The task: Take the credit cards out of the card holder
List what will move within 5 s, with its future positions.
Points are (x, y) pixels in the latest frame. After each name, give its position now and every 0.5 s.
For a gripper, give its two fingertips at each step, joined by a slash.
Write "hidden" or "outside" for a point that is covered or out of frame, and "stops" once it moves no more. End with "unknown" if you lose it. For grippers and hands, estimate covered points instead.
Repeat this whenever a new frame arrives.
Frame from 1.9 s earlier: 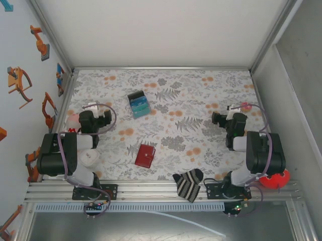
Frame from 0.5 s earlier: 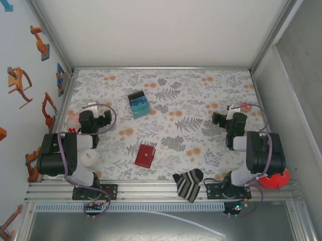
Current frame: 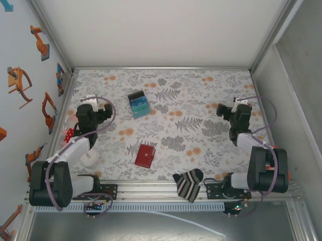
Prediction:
red card holder: (145, 156) (145, 156) hidden hidden hidden hidden (143, 136) (149, 131) (156, 126) (158, 122) (159, 118)
robot's left gripper: (89, 105)/(107, 104) (114, 122)/(131, 123) (131, 150)/(149, 154) (136, 155)/(153, 160) (139, 157)/(152, 161) (139, 153)/(149, 157) (136, 137)/(146, 140) (146, 129)/(155, 134) (152, 128)/(160, 134) (148, 121)/(164, 132) (125, 121)/(139, 131)
robot's right gripper: (222, 105)/(239, 108) (218, 106)/(235, 111) (213, 110)/(231, 115) (214, 111)/(232, 116) (215, 111)/(233, 116) (209, 114)/(226, 119) (188, 114)/(201, 119) (163, 117)/(172, 119) (152, 120)/(159, 120) (155, 116)/(157, 116) (157, 112)/(158, 111)

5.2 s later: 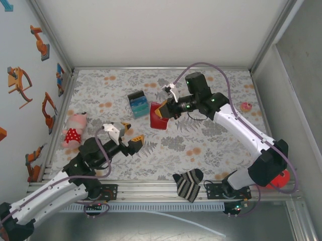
red card holder: (159, 116) (162, 120) (162, 120) (160, 117) (151, 108) (147, 104) (145, 104) (142, 104) (142, 107) (144, 111) (144, 111)
robot's left gripper: (131, 125)/(143, 136) (145, 123)/(152, 134) (155, 123)/(158, 131) (157, 125)/(158, 126) (148, 115)/(149, 116) (148, 113)/(149, 114) (145, 113)/(146, 114) (142, 112)/(143, 112) (141, 116)/(143, 116) (143, 119)/(144, 120) (144, 120)/(145, 121)
robot's right gripper: (156, 112)/(157, 111) (159, 116)/(159, 115) (158, 117)/(159, 115) (158, 114)/(161, 108) (157, 108)/(165, 104) (148, 106)/(157, 103) (150, 104)/(154, 103) (153, 104)/(164, 99) (152, 105)/(161, 99) (156, 106)/(160, 103) (155, 109)/(160, 103)

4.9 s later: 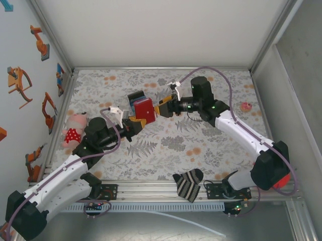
red card holder: (144, 111) (144, 111) (144, 111) (145, 111) (146, 110) (143, 118) (146, 115) (146, 116) stops
robot's left gripper: (144, 120)/(144, 121) (144, 119)/(145, 120) (143, 119)/(144, 120) (145, 120)/(145, 122) (147, 119)/(148, 120) (146, 116)/(150, 124) (145, 114)/(152, 121) (144, 114)/(149, 117) (145, 115)/(147, 117) (146, 117)/(148, 118) (146, 118)/(147, 120)
robot's right gripper: (155, 109)/(159, 104) (150, 116)/(157, 108) (156, 111)/(159, 107) (155, 110)/(157, 107) (155, 110)/(155, 108) (153, 115)/(153, 115) (157, 112)/(157, 111) (158, 111)/(159, 110) (156, 113)/(158, 111) (156, 112)/(158, 110) (159, 111)/(162, 107)

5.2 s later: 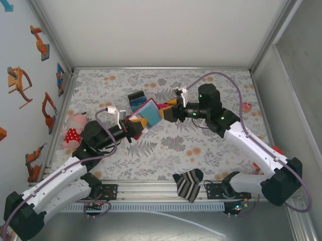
red card holder: (145, 118) (145, 119) (146, 119) (147, 118) (148, 119) (149, 120) (150, 118) (146, 113) (144, 111) (143, 110) (143, 108)
robot's left gripper: (145, 119)/(146, 120) (146, 120)/(147, 122) (147, 121)/(147, 122) (148, 120)/(149, 121) (141, 115)/(150, 126) (123, 119)/(137, 122) (119, 122)/(134, 122) (123, 120)/(136, 119) (130, 115)/(140, 114) (135, 115)/(137, 115) (135, 115)/(138, 115)
robot's right gripper: (160, 111)/(163, 106) (159, 114)/(163, 108) (161, 115)/(163, 109) (160, 114)/(161, 114) (163, 113)/(163, 113) (160, 115)/(160, 115) (160, 116)/(160, 116) (157, 111)/(157, 111) (156, 109)/(156, 109) stops

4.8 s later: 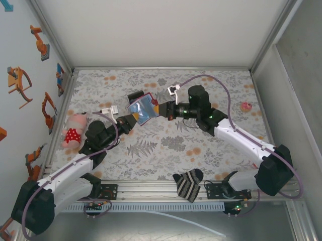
red card holder: (143, 109) (142, 107) (141, 106) (143, 108) (145, 113) (149, 124) (148, 136) (150, 139) (151, 140) stops
robot's left gripper: (136, 115)/(137, 115) (135, 115)/(139, 115) (136, 116)/(141, 117) (134, 116)/(140, 119) (137, 119)/(139, 119) (139, 127)/(140, 127) (138, 138)/(139, 137) (142, 141)/(143, 141) (141, 142)/(143, 141) (130, 139)/(138, 137) (132, 142)/(138, 141)
robot's right gripper: (155, 108)/(155, 108) (153, 108)/(153, 108) (154, 106)/(154, 106) (156, 107)/(156, 107) (158, 113)/(158, 113) (169, 118)/(175, 118) (184, 122)/(193, 122) (162, 127)/(168, 127) (156, 135)/(160, 134) (159, 135)/(162, 135) (155, 130)/(158, 130)

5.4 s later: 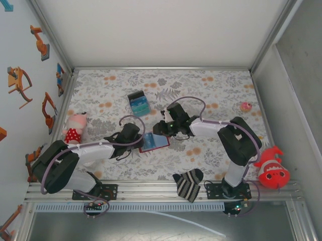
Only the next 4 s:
robot's left gripper: (137, 140)/(141, 139) (138, 139)/(142, 138) (139, 139)/(142, 138) (140, 139)/(142, 139) (140, 140)/(141, 140) (140, 140)/(141, 140) (140, 140)/(141, 140) (138, 138)/(145, 137) (141, 136)/(151, 136)
robot's right gripper: (153, 132)/(156, 133) (153, 137)/(155, 138) (152, 137)/(155, 138) (150, 136)/(152, 137) (151, 137)/(151, 137) (152, 136)/(153, 137) stops

